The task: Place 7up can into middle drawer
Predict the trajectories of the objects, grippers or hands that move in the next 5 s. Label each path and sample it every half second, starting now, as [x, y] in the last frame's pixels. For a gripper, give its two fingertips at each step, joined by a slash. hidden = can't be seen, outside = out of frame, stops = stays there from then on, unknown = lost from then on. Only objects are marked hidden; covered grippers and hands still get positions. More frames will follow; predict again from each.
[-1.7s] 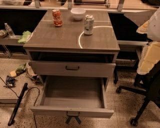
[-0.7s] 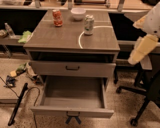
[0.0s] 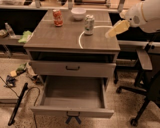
silver and green 7up can: [89, 25] [89, 25] [89, 25] [89, 25] [89, 25] [89, 25] [88, 25] [86, 27] [91, 32] [94, 39] [93, 45]
robot gripper with yellow fingers: [107, 36]/[120, 15] [104, 34]/[116, 15] [100, 32]/[112, 14] [96, 30]/[107, 14] [91, 30]/[100, 14] [85, 29]/[95, 15] [80, 29]/[90, 16] [83, 30]/[86, 22] [87, 35]/[90, 26] [89, 42]/[92, 33] [88, 48]/[91, 39]

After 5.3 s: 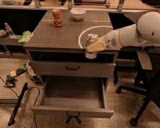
silver and green 7up can: [92, 46] [88, 58] [85, 70] [84, 77] [83, 78] [82, 82] [80, 89] [77, 92] [76, 92] [76, 93] [77, 94]
robot gripper with yellow fingers: [87, 49]/[90, 40] [83, 61]/[86, 53] [80, 73]/[83, 66] [79, 80]/[82, 73] [79, 81]/[82, 74] [78, 85]/[81, 78] [76, 93]/[79, 86] [74, 96]/[76, 88] [72, 96]/[75, 89] [72, 97]/[77, 88] [72, 101]/[84, 85]

